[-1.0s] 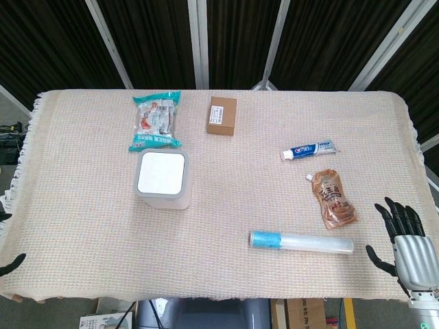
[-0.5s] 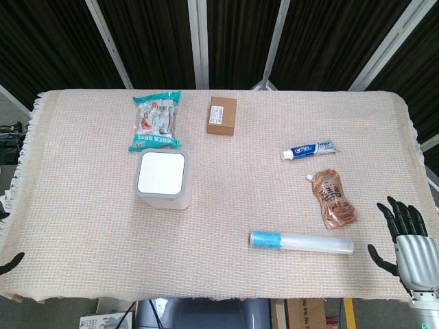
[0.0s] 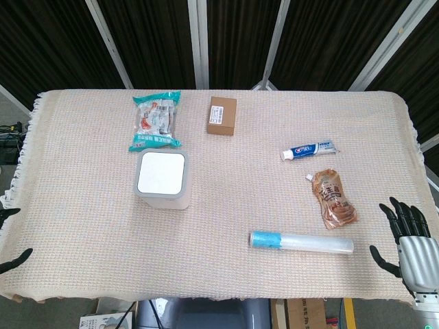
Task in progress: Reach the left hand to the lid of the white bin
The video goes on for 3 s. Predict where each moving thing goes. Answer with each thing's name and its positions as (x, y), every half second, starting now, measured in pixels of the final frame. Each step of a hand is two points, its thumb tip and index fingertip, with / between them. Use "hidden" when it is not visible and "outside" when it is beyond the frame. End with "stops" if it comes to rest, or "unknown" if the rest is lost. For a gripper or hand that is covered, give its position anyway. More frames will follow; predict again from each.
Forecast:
left robot hand: (32, 249)/(20, 210) (60, 216)/(66, 186) (109, 200)/(124, 178) (138, 204)/(154, 184) (146, 208)/(161, 187) (145, 203)/(159, 181) (141, 194)/(152, 173)

